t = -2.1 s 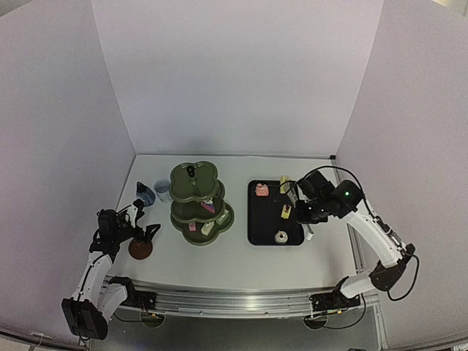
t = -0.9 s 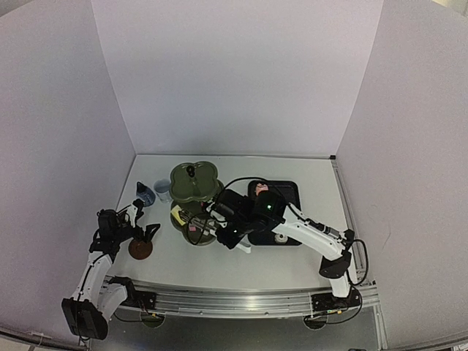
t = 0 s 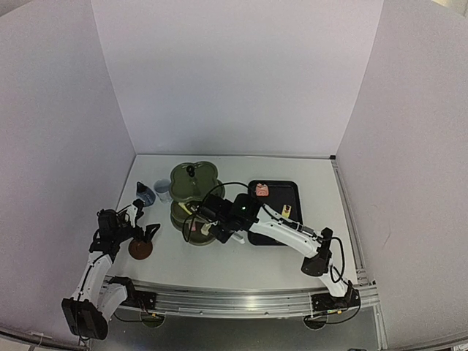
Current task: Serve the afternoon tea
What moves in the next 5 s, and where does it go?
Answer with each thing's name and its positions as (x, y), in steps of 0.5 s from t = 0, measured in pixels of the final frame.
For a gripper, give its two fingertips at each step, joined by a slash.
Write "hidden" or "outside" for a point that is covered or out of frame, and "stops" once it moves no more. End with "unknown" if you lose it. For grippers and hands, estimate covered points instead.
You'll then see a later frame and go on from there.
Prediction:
white-handled tongs: (211, 223) (212, 222) (214, 222) (221, 225) (242, 232) (282, 205) (282, 203) (282, 200) (282, 200) (280, 200) (277, 200)
right gripper: (207, 223)/(211, 217) (207, 222)/(211, 216) (208, 222)/(213, 215) (216, 226)/(220, 218) (236, 232)/(241, 224) (278, 207)/(284, 200) (278, 205)/(284, 198) (278, 203)/(283, 195) (277, 202)/(282, 195) stops

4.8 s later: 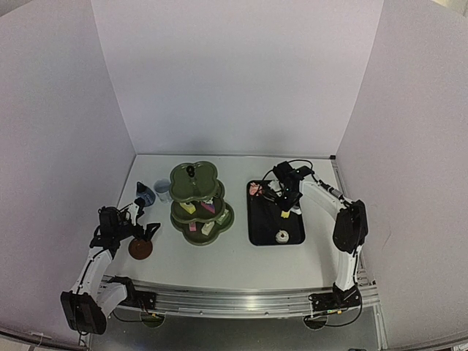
white-handled tongs: (277, 200) (277, 199) (275, 187) (267, 178) (243, 180) (234, 183) (231, 186) (230, 187) (240, 185) (269, 201) (300, 224)
pink roll cake: (256, 189) (255, 189) (251, 170) (241, 156) (211, 158) (204, 160) (202, 165) (202, 170) stops
right gripper: (273, 202)/(279, 195) (274, 200)/(279, 194) (273, 189)/(277, 183) (266, 180)/(270, 175) (243, 183)/(247, 178) (235, 186)/(239, 180) (231, 189)/(235, 183) (229, 191)/(234, 184) (236, 188)/(243, 180) (264, 201)/(271, 195) (294, 221)/(302, 218)

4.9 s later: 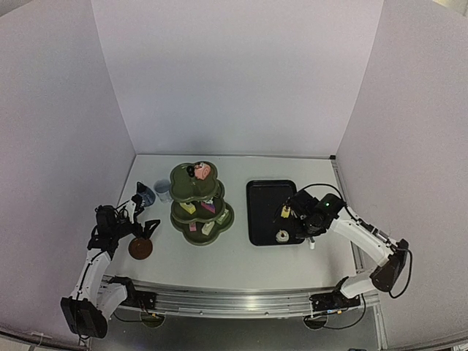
white-handled tongs: (301, 223) (297, 227) (296, 227) (295, 225) (294, 222) (295, 219) (294, 208) (254, 190) (215, 215) (214, 214) (215, 210)
yellow cake with berry topping: (286, 211) (286, 211) (285, 210) (284, 208) (282, 204) (283, 201) (278, 183) (220, 149) (173, 187) (176, 188) (179, 185)
right gripper: (294, 221)/(303, 217) (291, 225)/(300, 221) (291, 225)/(299, 221) (290, 222)/(297, 219) (289, 220)/(296, 216) (290, 217)/(297, 214) (291, 208)/(298, 205) (258, 199)/(264, 193) (218, 220)/(222, 214) (216, 219)/(220, 212) (215, 214)/(220, 207)

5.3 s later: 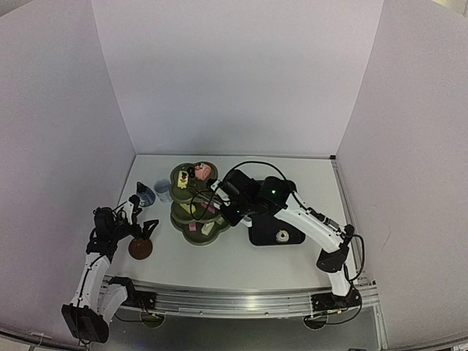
white-handled tongs: (218, 205) (218, 205) (219, 205) (248, 202) (279, 216) (292, 238) (289, 240) stops
right gripper: (216, 208)/(221, 202) (216, 208)/(221, 202) (216, 208)/(221, 201) (246, 206)/(253, 199) (275, 217)/(284, 213) (285, 234)/(295, 231) (282, 236)/(292, 233) stops

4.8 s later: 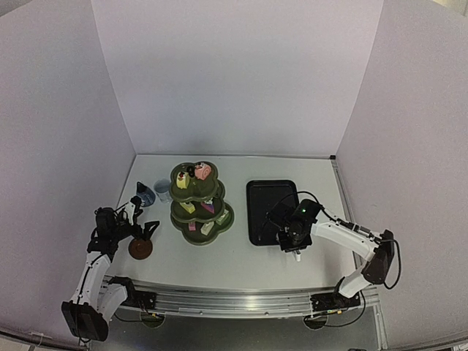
white-handled tongs: (287, 240) (287, 243) (286, 245) (277, 227) (263, 202) (247, 203) (236, 210) (231, 209) (228, 206) stops
round white cake: (282, 236) (282, 236) (279, 235) (263, 210) (240, 177) (215, 179) (207, 190) (204, 188) (203, 185) stops
right gripper: (281, 236)/(290, 233) (281, 239)/(289, 235) (279, 240)/(287, 235) (271, 223)/(278, 218) (259, 201)/(265, 197) (244, 206)/(249, 200) (231, 211)/(236, 205) (225, 209)/(231, 204) (223, 207)/(228, 201) (223, 205)/(229, 199) (225, 205)/(232, 197)

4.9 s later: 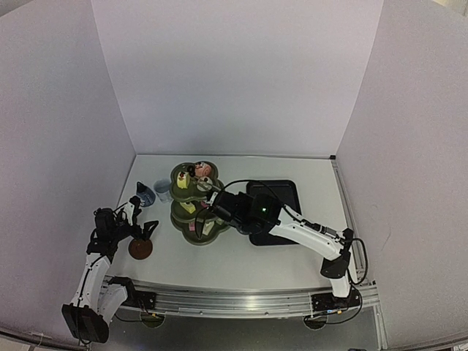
white-handled tongs: (230, 203) (237, 203) (249, 195) (261, 184) (274, 174) (280, 195) (284, 222) (285, 229) stops
left gripper: (137, 197)/(159, 221) (137, 197)/(159, 221) (136, 196)/(158, 220) (135, 195)/(158, 220) (134, 194)/(157, 219) (132, 193)/(157, 217) (130, 192)/(156, 216) (132, 193)/(155, 218) (144, 204)/(150, 233) (147, 223)/(137, 248) (147, 221)/(137, 246)
right gripper: (224, 205)/(230, 197) (230, 204)/(237, 196) (242, 195)/(250, 188) (255, 184)/(263, 179) (269, 173)/(277, 169) (275, 193)/(284, 190) (279, 218)/(288, 218) (279, 223)/(290, 222) (274, 219)/(296, 218) (275, 207)/(300, 205) (273, 207)/(299, 204)

